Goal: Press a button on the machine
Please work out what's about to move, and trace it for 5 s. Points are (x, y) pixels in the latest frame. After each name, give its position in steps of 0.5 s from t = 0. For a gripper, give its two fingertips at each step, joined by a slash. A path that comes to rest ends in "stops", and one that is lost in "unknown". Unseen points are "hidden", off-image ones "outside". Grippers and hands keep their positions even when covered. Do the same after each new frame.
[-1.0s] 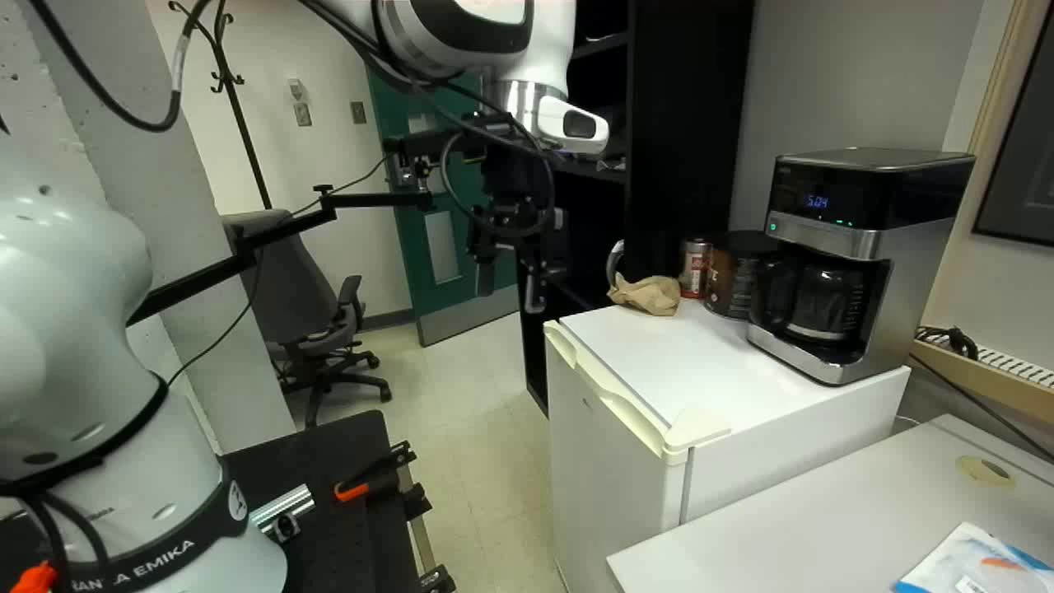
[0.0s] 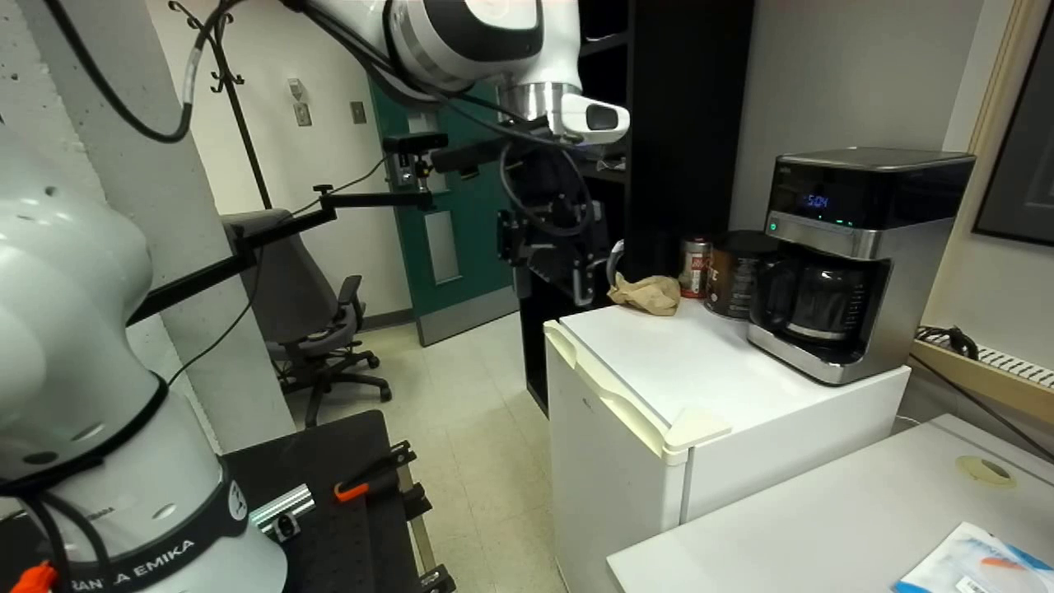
gripper: (579, 305)/(525, 299) (702, 272)/(631, 285) (773, 265)/(738, 279) (783, 261)/(783, 262) (813, 237)/(812, 237) (820, 231)/(819, 232) (827, 232)/(826, 232) (839, 229)/(839, 230) (847, 232)/(846, 233) stops

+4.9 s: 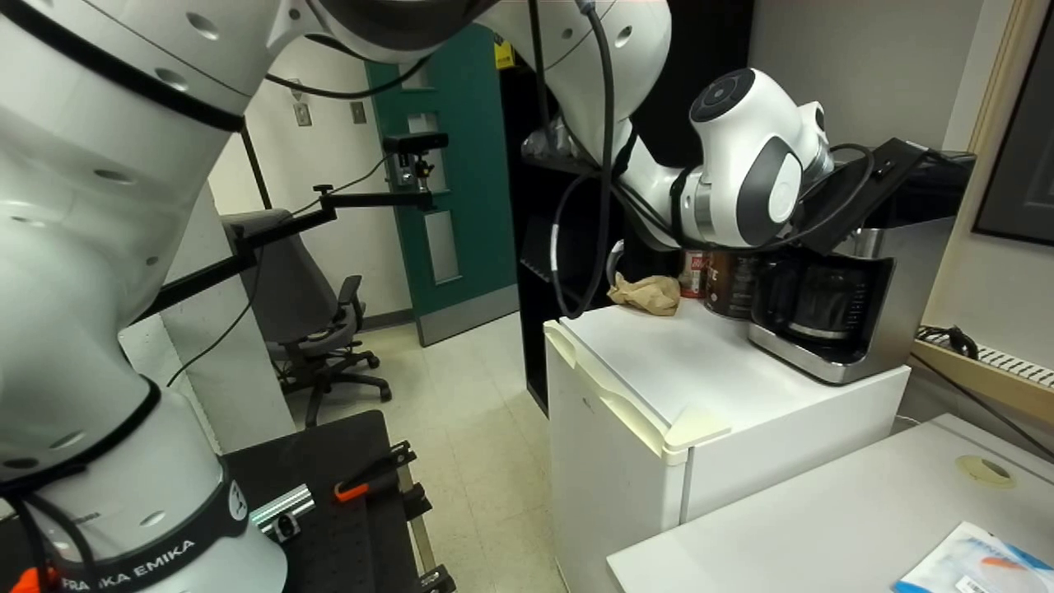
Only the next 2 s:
gripper: (849, 234)/(849, 235) (852, 234)/(851, 235) (840, 239)/(839, 240) (800, 243)/(800, 244) (765, 253)/(765, 254)

